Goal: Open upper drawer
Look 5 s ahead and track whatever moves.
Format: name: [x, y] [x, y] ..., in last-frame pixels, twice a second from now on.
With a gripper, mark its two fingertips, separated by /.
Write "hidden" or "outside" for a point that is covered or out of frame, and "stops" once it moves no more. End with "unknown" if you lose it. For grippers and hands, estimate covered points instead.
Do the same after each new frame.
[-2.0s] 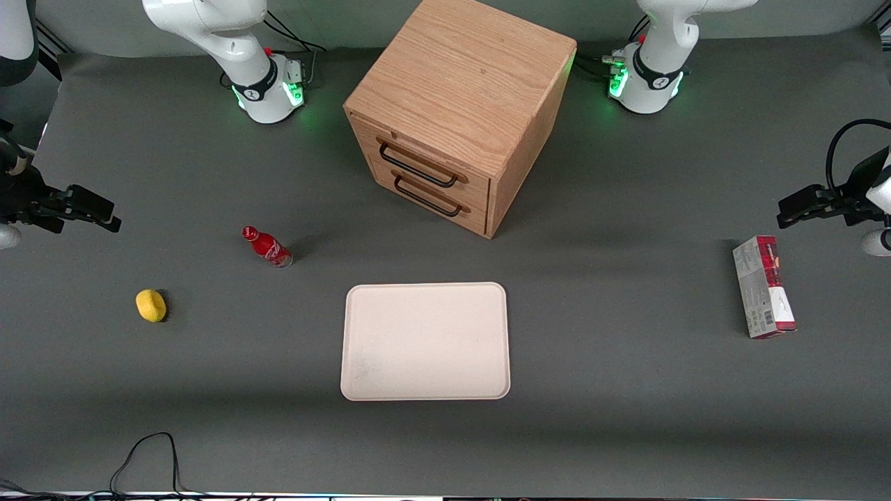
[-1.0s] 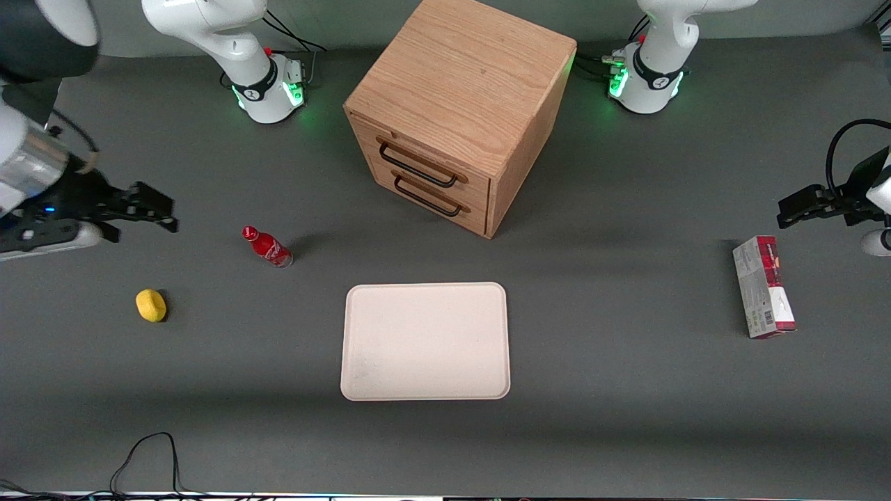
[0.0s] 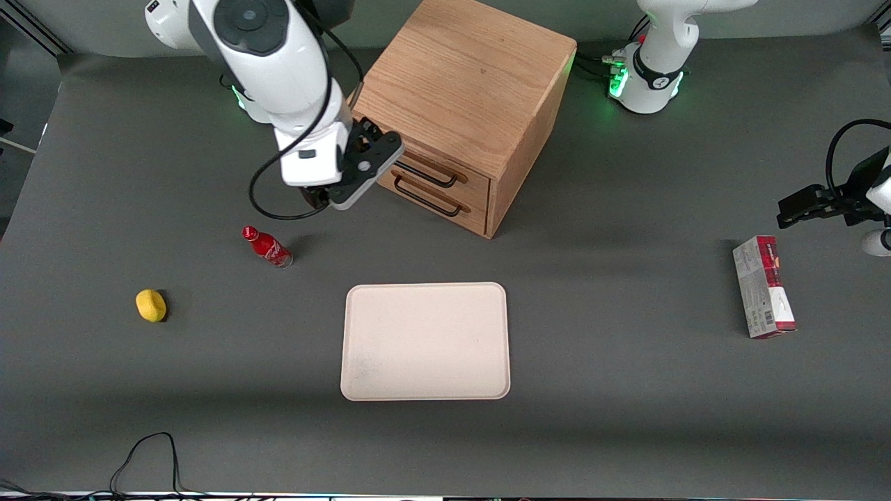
upper wooden drawer with black handle: [445, 122] [445, 122] [445, 122] [445, 122] [445, 122] [445, 122] [445, 122] [445, 122] [445, 123] [443, 126] [435, 139]
gripper: [337, 204]/[374, 168] [370, 199]/[392, 157] [381, 195]/[398, 151] [391, 185]/[408, 141] [388, 185]/[408, 142] [396, 192]/[415, 150] [397, 202]/[417, 162] [396, 206]/[416, 167] [396, 210]/[415, 171] [394, 218]/[414, 181] [383, 232]/[405, 195]

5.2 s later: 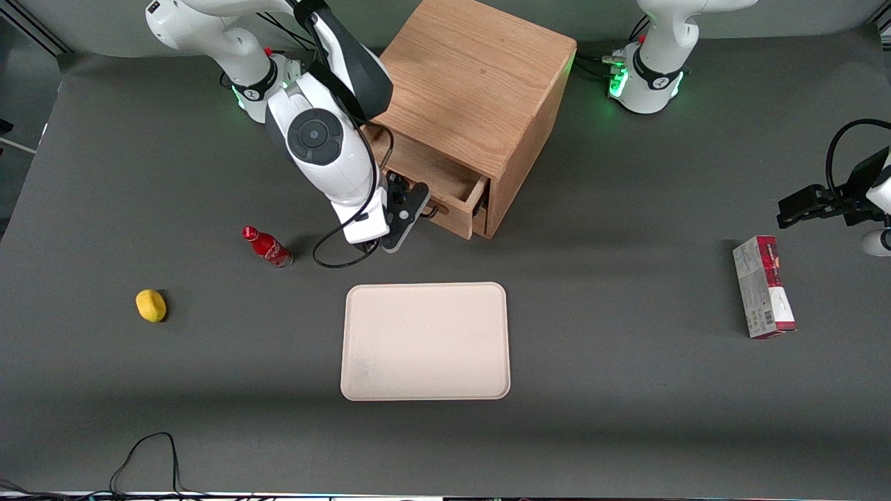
upper wooden drawer with black handle: [429, 149] [416, 169] [407, 183] [402, 193] [396, 202] [390, 212] stops
gripper: [378, 243]/[401, 206] [362, 265]/[387, 228] [349, 280]/[375, 243] [340, 287]/[367, 250] [326, 299]/[354, 263] [318, 308]/[347, 272] [317, 308]/[346, 272] [293, 306]/[327, 267] [206, 273]/[258, 247] [114, 258]/[173, 249] [70, 254]/[125, 250]

